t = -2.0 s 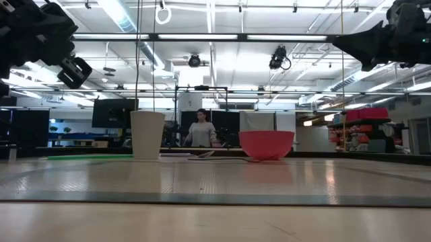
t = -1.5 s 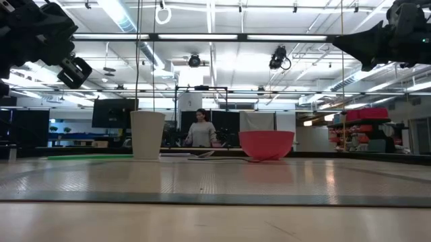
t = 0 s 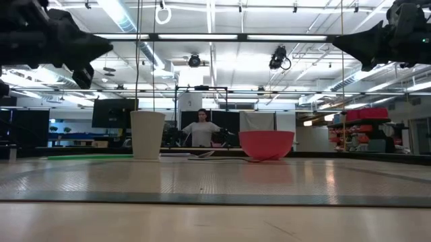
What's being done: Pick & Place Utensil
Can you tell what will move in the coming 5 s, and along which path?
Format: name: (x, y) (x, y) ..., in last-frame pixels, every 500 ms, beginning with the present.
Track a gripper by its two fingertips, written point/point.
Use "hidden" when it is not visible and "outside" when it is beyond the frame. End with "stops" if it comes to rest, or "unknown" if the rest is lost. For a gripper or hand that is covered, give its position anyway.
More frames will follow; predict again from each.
robot's left gripper: (113, 47)/(111, 43) (118, 32)/(117, 28) (127, 38)/(126, 35) (131, 40)/(130, 37) (135, 34)/(134, 31) stops
robot's right gripper: (333, 41)/(332, 42) (333, 41)/(332, 42) (334, 38)/(333, 38) (351, 3)/(349, 4) (347, 0)/(346, 2) (315, 6)/(314, 7) (279, 42)/(279, 42) (266, 70)/(267, 70) (269, 118)/(268, 114) (264, 137)/(263, 133) (264, 139)/(263, 136)

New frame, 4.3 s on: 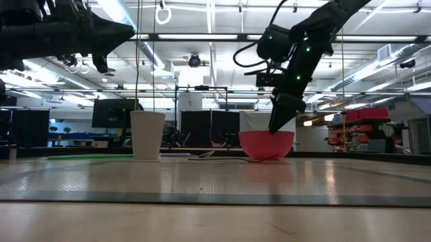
red plastic bowl: (267, 145) (267, 145) (267, 145) (266, 141) (244, 109) (222, 78) (226, 132) (220, 134) (218, 135) stops
robot's right gripper: (270, 133)/(269, 129) (263, 139)/(263, 136) (263, 138)/(263, 137) (262, 138)/(262, 138) (247, 103)/(247, 103) (224, 55)/(224, 55) (236, 115)/(235, 115) (231, 116)/(231, 116) (232, 113)/(230, 113) (244, 96)/(232, 102) (228, 23)/(225, 31)

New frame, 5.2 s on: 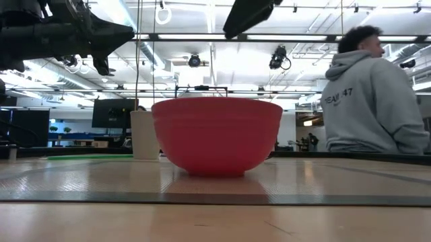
robot's right gripper: (225, 34)/(227, 39) (214, 78)/(220, 83) (223, 135)/(229, 134) (225, 150)/(229, 149) (221, 147)/(226, 147) (222, 149)/(226, 149) (223, 161)/(227, 160) (225, 163)/(227, 162) (227, 161)/(227, 161) (231, 158)/(231, 158) (232, 158)/(234, 158)

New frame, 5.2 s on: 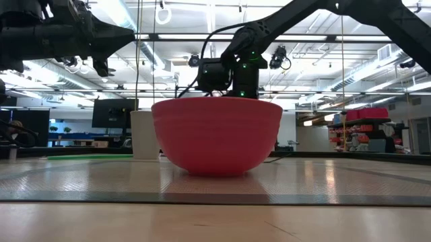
red plastic bowl: (217, 136) (217, 136) (217, 136) (218, 135) (222, 132) (225, 128) (215, 126) (200, 124) (196, 123) (169, 114) (158, 111)
thin black utensil: (246, 159) (246, 159) hidden (223, 103) (209, 102) (195, 101) (169, 111) (140, 123) (133, 128) (92, 154) (74, 164)
robot's right gripper: (241, 160)/(242, 159) (243, 166)/(244, 166) (235, 141)/(235, 141) (209, 76)/(209, 76) (182, 78)/(183, 78) (197, 108)/(197, 108) (192, 105)/(193, 106) (190, 103)/(192, 105) (187, 99)/(189, 102) (169, 58)/(171, 62) (161, 39)/(164, 43)

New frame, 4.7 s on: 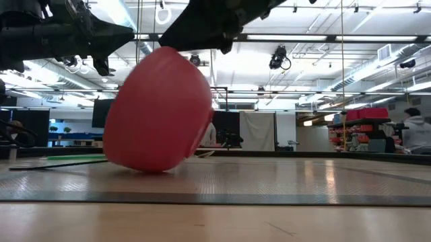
robot's left gripper: (134, 34)/(133, 30) (135, 34)/(133, 31) (135, 34)/(133, 31) (135, 36)/(134, 33) (135, 38)/(134, 34) (136, 41)/(135, 37) (137, 44)/(136, 41) (136, 40)/(135, 37) (135, 39)/(134, 36) (135, 40)/(134, 36) (151, 59)/(151, 56)
robot's right gripper: (162, 43)/(165, 47) (169, 21)/(172, 25) (196, 67)/(200, 70) (216, 135)/(220, 131) (224, 137)/(221, 130) (221, 144)/(217, 139) (206, 128)/(211, 131) (203, 140)/(212, 146) (200, 141)/(211, 150) (211, 136)/(219, 140) (204, 105)/(210, 108)

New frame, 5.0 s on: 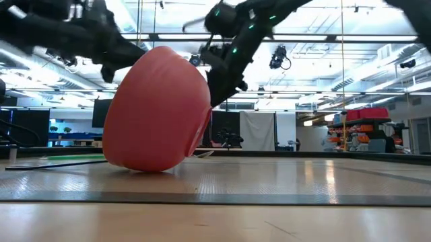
green plastic utensil: (93, 157) (93, 157) (93, 157) (93, 157) (90, 157) (74, 157) (62, 157) stops
robot's left gripper: (151, 59)/(151, 56) (189, 71)/(190, 69) (200, 114)/(202, 113) (195, 140)/(194, 141) (189, 152)/(188, 155) (190, 150)/(190, 151) (195, 143)/(195, 143) (202, 147)/(203, 147) (198, 155)/(199, 155) (192, 157)/(192, 157) (185, 158)/(185, 158)
robot's right gripper: (204, 105)/(210, 108) (213, 86)/(218, 91) (222, 65)/(225, 75) (236, 71)/(238, 82) (236, 72)/(238, 83) (232, 72)/(235, 83) (232, 72)/(235, 83) (230, 72)/(233, 83) (233, 75)/(235, 86) stops

